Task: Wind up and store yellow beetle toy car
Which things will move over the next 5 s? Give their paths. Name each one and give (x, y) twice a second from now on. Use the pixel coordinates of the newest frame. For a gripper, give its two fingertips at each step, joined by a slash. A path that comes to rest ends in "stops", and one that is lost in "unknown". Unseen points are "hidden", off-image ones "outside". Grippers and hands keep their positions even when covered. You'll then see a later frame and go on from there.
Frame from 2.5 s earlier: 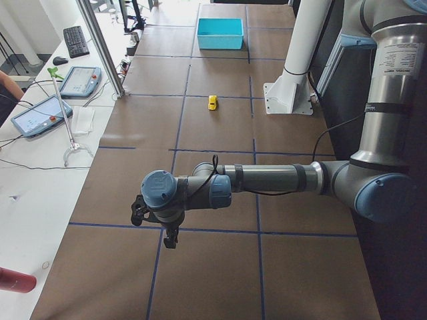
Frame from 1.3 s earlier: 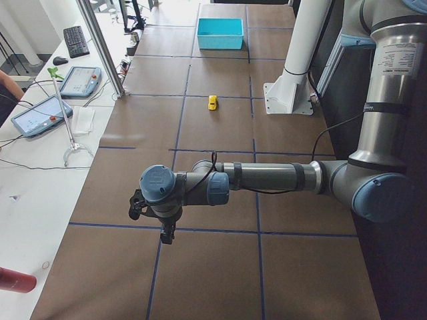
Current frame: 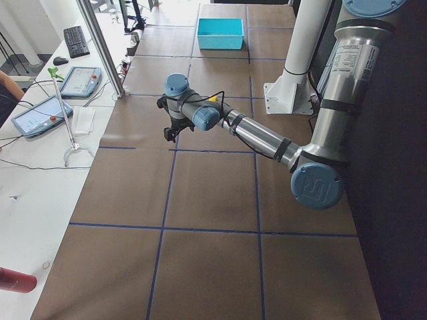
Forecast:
robot's left gripper: (174, 141)/(191, 131) (190, 109)/(207, 103) (205, 95)/(221, 91) (207, 92)/(223, 90) (203, 94)/(218, 93) (203, 95)/(217, 94) (206, 97)/(221, 96) (206, 99)/(219, 99) (208, 100)/(219, 100) (210, 100)/(219, 100) (209, 97)/(216, 98)

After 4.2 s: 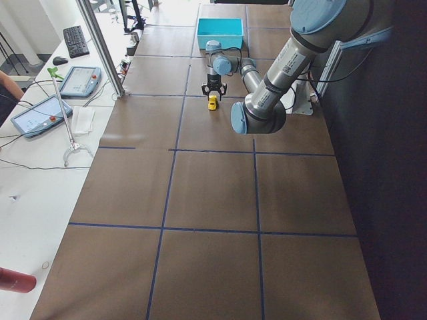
yellow beetle toy car: (213, 103) (212, 98) (212, 94) (212, 92) (213, 92) (213, 94) (213, 98) (213, 102) (213, 107) (214, 108) (215, 90)
robot's left gripper: (209, 100)/(220, 100) (211, 100)/(217, 100) (209, 94)/(216, 94) (210, 87)/(217, 88) (211, 87)/(217, 88) (210, 91)/(217, 92) (210, 95)/(217, 96) (210, 100)/(217, 101) (211, 105)/(218, 106) (209, 108)/(220, 109) (207, 110)/(222, 112)

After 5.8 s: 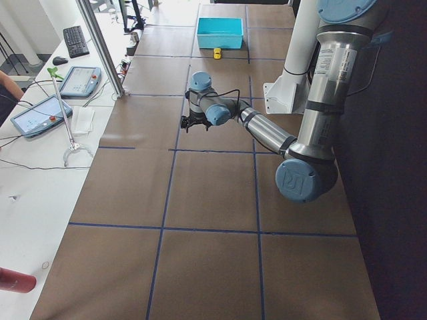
robot's left gripper: (188, 131)/(206, 130) (166, 171)/(185, 163) (172, 205)/(185, 186) (182, 221)/(189, 197) (185, 231)/(191, 207) (186, 235)/(191, 211) (188, 236)/(192, 211) stops
robot's right gripper: (215, 1)/outside (214, 1)/outside (213, 1)/outside outside outside (205, 3)/outside (206, 10)/(200, 7) (215, 14)/(207, 13) (220, 22)/(211, 21) (224, 34)/(212, 31) (227, 38)/(215, 35)

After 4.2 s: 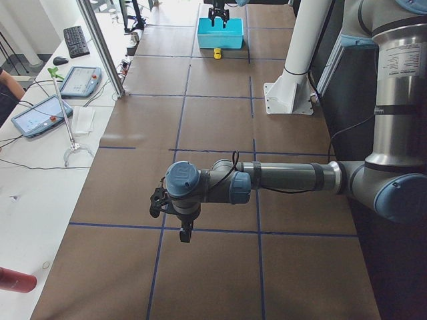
yellow beetle toy car: (218, 53) (218, 53) (218, 53) (218, 53) (218, 53) (218, 53) (218, 53) (218, 53) (218, 53) (216, 50) (217, 38)
robot's right gripper: (222, 27)/(212, 25) (224, 35)/(212, 32) (229, 39)/(216, 37) (228, 41)/(215, 40) (224, 43)/(211, 43) (222, 46)/(210, 46) (224, 49)/(211, 49) (223, 51)/(212, 51) (220, 53)/(214, 53) (218, 50)/(211, 50) (219, 38)/(212, 38)

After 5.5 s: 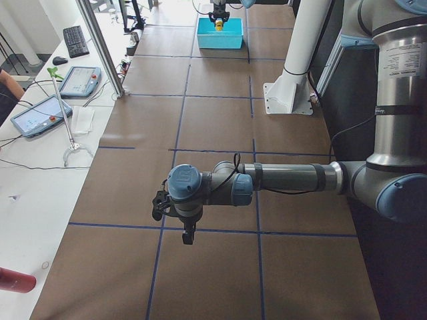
yellow beetle toy car: (219, 25) (220, 27) (221, 28) (222, 32) stops
robot's right gripper: (221, 25)/(214, 26) (223, 25)/(217, 25) (223, 29)/(217, 28) (224, 30)/(217, 30) (226, 31)/(215, 31) (216, 21)/(205, 20) (209, 2)/outside outside outside outside outside

